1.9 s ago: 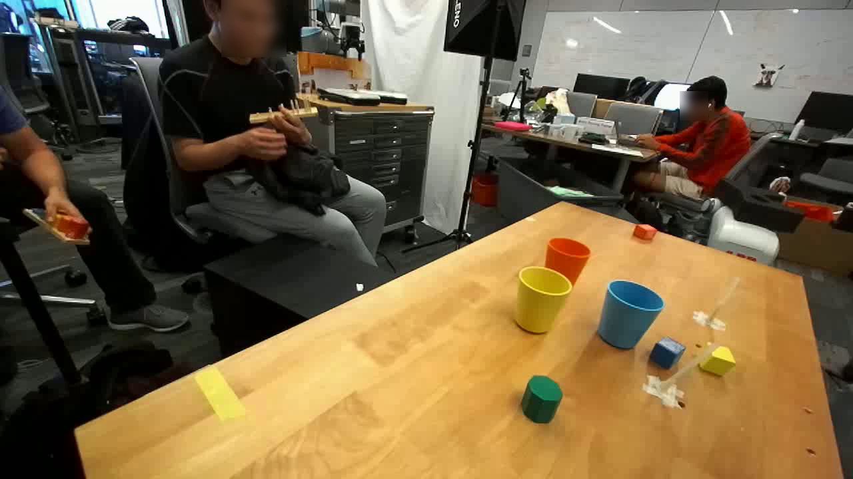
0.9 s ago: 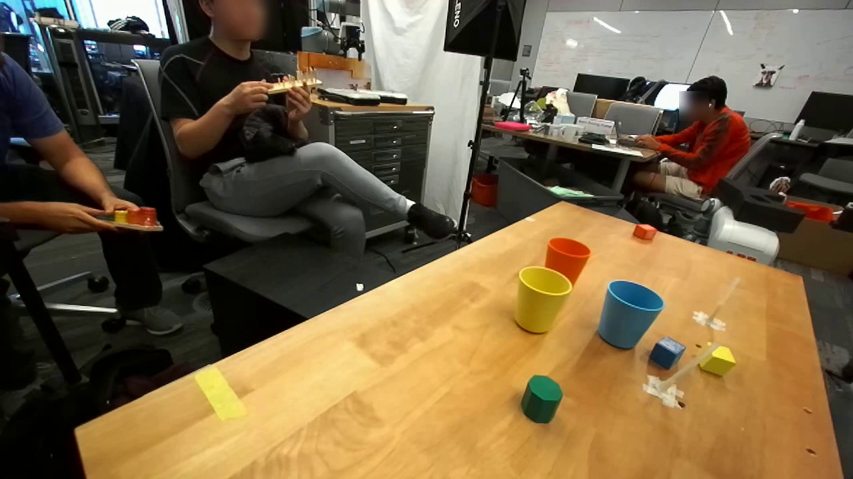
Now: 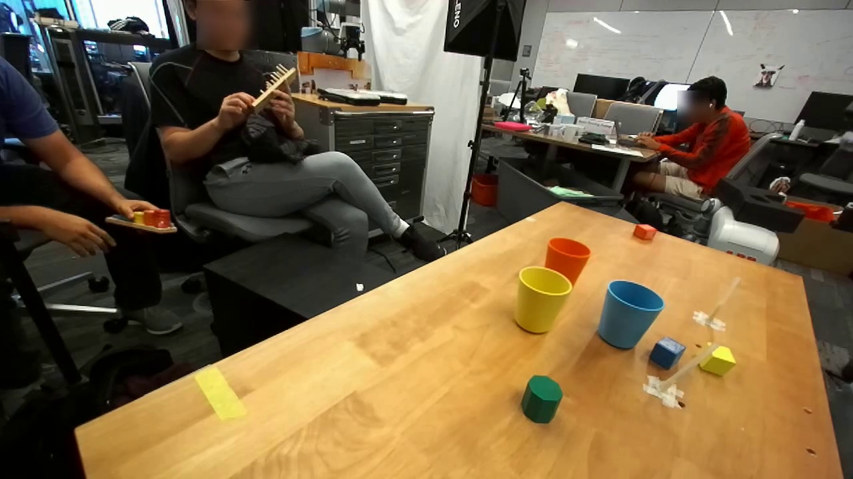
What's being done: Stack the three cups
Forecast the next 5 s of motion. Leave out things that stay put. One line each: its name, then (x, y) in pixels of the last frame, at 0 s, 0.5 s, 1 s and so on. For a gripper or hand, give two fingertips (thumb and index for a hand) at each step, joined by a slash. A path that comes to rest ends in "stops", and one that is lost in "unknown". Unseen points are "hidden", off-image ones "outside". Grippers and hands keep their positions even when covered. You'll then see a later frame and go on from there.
blue cup: (629, 314) (629, 314) (629, 314) (629, 314) (629, 314) (629, 314) (629, 314) (629, 314) (629, 314) (628, 313) (630, 293)
wooden toy with colorful shapes: (144, 221) (166, 222) (218, 252) (234, 265) (237, 268) (237, 269) (237, 269) (237, 269) (242, 267) (266, 217) (293, 137)
wooden peg board: (273, 87) (268, 101) (283, 119) (299, 132) (297, 130) (296, 133) (298, 136) (300, 138) (303, 141) stops
hand of person in blue on the left: (101, 236)/(115, 245) (99, 239)/(111, 250) (100, 241)/(112, 254) (103, 242)/(116, 254) (111, 246)/(124, 257) (160, 291)/(162, 304) (197, 319)/(195, 333) (214, 329)/(211, 342) (216, 329)/(215, 341) (217, 320)/(220, 331) (217, 320)/(220, 331)
hand of person in blue on the right: (131, 218)/(157, 217) (152, 219)/(178, 216) (204, 247)/(231, 243) (221, 260)/(247, 254) (178, 237)/(196, 244) (119, 224)/(134, 243) (108, 222)/(123, 240) (119, 221)/(134, 237) (123, 220)/(138, 237) stops
hand of person in black on the left: (248, 105)/(255, 100) (256, 114)/(262, 110) (261, 127)/(271, 131) (259, 171)/(263, 194) (249, 87)/(254, 95) (242, 48)/(247, 44) (266, 83)/(273, 77) (280, 155)/(290, 148) (247, 237)/(264, 230) (250, 213)/(263, 216) (277, 144)/(285, 148)
hand of person in black on the right: (284, 93)/(272, 96) (281, 101)/(271, 104) (301, 121)/(289, 125) (315, 127)/(302, 136) (306, 132)/(291, 138) (307, 139)/(291, 144) (310, 142)/(294, 147) (312, 143)/(296, 149) (315, 144)/(300, 151) (320, 138)/(306, 148) (322, 120)/(309, 129)
gripper: outside/(836, 182) (783, 210)/(729, 184) (746, 237)/(689, 218) (726, 267)/(669, 254) (708, 284)/(652, 273) (701, 298)/(645, 289) (691, 303)/(637, 295) (686, 306)/(631, 299) (662, 323)/(633, 319) (646, 318)/(642, 318) (648, 314)/(645, 314)

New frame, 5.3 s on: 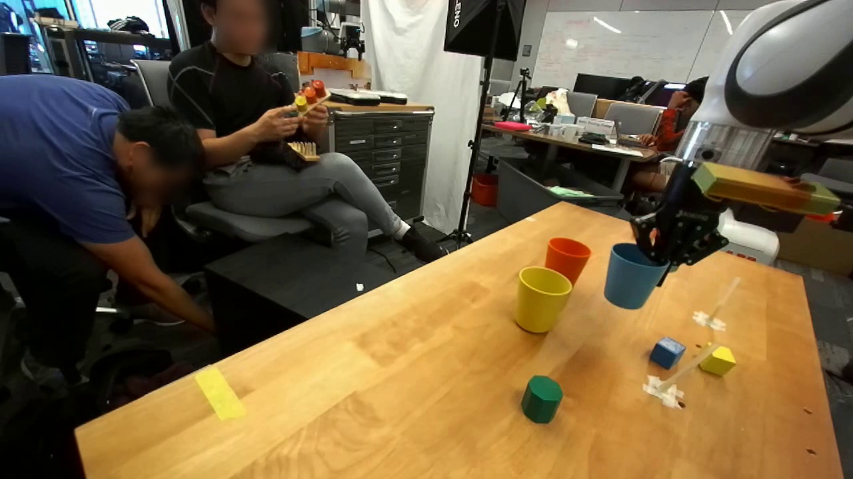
blue cup: (633, 275) (635, 194) (609, 189) (586, 206) (581, 226) (578, 237) (571, 253) stops
wooden toy with colorful shapes: (305, 101) (307, 89) (302, 85) (297, 83) (294, 84) (291, 81) (294, 84) (296, 88) (300, 96) stops
flat wooden board: hidden hidden (153, 237) (89, 169) (129, 203) (136, 211) (128, 206) (127, 207) (132, 210) stops
hand of person in blue on the left: (217, 323)/(220, 334) (204, 304)/(209, 320) (125, 250)/(139, 255) (71, 195)/(83, 198) (100, 208)/(106, 219) (104, 215)/(111, 225) (100, 213)/(112, 227) (95, 213)/(104, 226) (97, 213)/(106, 226) (100, 211)/(110, 226) (103, 225)/(112, 236)
hand of person in blue on the right: (129, 217)/(141, 237) (126, 220)/(142, 237) (140, 219)/(160, 230) (85, 181)/(96, 189) (119, 202)/(138, 205) (125, 209)/(144, 212) (122, 206)/(138, 216) (121, 206)/(137, 216) (123, 208)/(141, 216) (123, 210)/(142, 216) (119, 214)/(141, 217)
hand of person in black on the left: (291, 117)/(299, 113) (292, 97)/(297, 92) (287, 91)/(295, 87) (282, 89)/(290, 85) (281, 89)/(289, 86) (277, 87)/(285, 83) (274, 87)/(282, 80) (279, 97)/(287, 93) (283, 104)/(293, 101) stops
hand of person in black on the right: (321, 108)/(308, 114) (318, 94)/(304, 97) (313, 90)/(298, 93) (308, 87)/(294, 89) (307, 88)/(292, 90) (304, 85)/(289, 87) (303, 87)/(286, 85) (302, 91)/(286, 90) (306, 101)/(291, 100) stops
gripper: (653, 285)/(650, 285) (655, 206)/(652, 205) (626, 204)/(623, 203) (603, 222)/(601, 220) (597, 241)/(595, 240) (598, 250)/(592, 247) (614, 250)/(580, 236) (624, 246)/(577, 225) (625, 261)/(577, 242) (611, 274)/(579, 262) (588, 271)/(584, 269)

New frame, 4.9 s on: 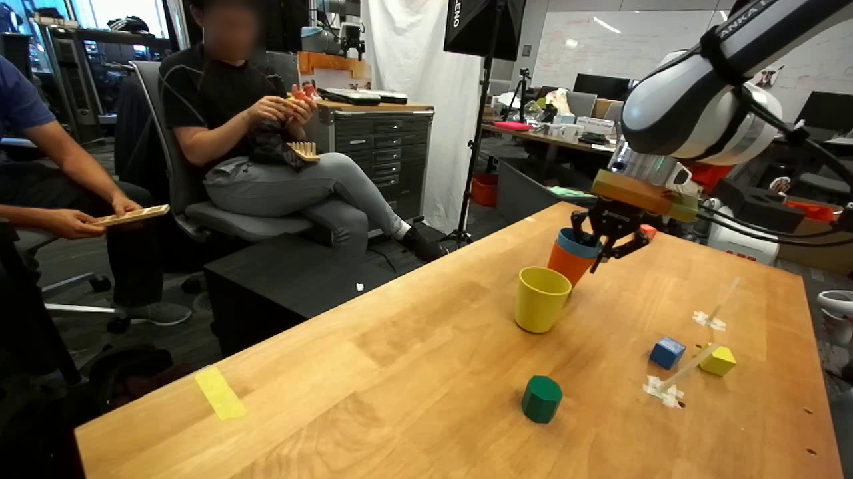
blue cup: (574, 253) (579, 239) (584, 225) (591, 210) (583, 210) (578, 227) (571, 240) (567, 251) (560, 265) (542, 274) (543, 274)
orange cup: (569, 263) (575, 250) (580, 237) (586, 224) (578, 225) (572, 242) (565, 255) (561, 265) (554, 279) (538, 286) (539, 286)
wooden toy with colorful shapes: (300, 97) (298, 98) (295, 98) (295, 99) (295, 102) (286, 108) (285, 114) (297, 103) (294, 87) (292, 79) (289, 70)
hand of person in blue on the left: (96, 220)/(105, 230) (147, 261)/(154, 272) (197, 303)/(202, 314) (217, 321)/(221, 333) (216, 329)/(217, 342) stops
hand of person in blue on the right: (120, 214)/(141, 216) (117, 216)/(136, 224) (113, 218)/(130, 233) (115, 214)/(131, 233) outside outside outside outside outside outside outside
hand of person in black on the left: (284, 106)/(295, 104) (283, 106)/(292, 104) (282, 105)/(290, 105) (281, 104)/(289, 103) (279, 103)/(287, 99) (283, 98)/(295, 93) (291, 99)/(304, 100) (285, 93)/(295, 86) (276, 90)/(282, 81) (265, 86)/(272, 81) (278, 82)/(288, 77)
hand of person in black on the right: (309, 102)/(293, 101) (308, 100)/(293, 101) (307, 97)/(292, 100) (308, 99)/(292, 101) (308, 106)/(290, 107) (297, 113)/(279, 114) (297, 119)/(277, 121) (315, 107)/(298, 107) (314, 83)/(303, 90) (312, 78)/(300, 84) (308, 76)/(296, 80)
gripper: (592, 272)/(584, 270) (585, 270)/(581, 268) (594, 250)/(590, 248) (612, 228)/(608, 226) (605, 227)/(601, 226) (598, 247)/(593, 246) (592, 261)/(587, 259) (586, 270)/(581, 269) (580, 282)/(575, 281) (577, 284)/(550, 273) (589, 277)/(537, 254)

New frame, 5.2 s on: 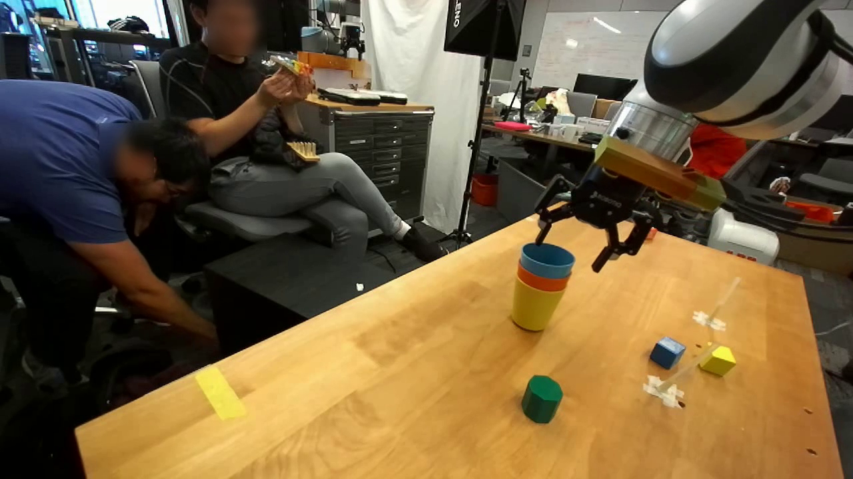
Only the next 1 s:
hand of person in blue on the left: (217, 330)/(219, 343) (217, 325)/(219, 339) (215, 294)/(220, 309)
hand of person in black on the left: (284, 80)/(295, 76) (280, 79)/(289, 75) (261, 72)/(269, 64)
gripper: (593, 270)/(539, 246) (643, 214)/(589, 189) (788, 185)/(757, 159)

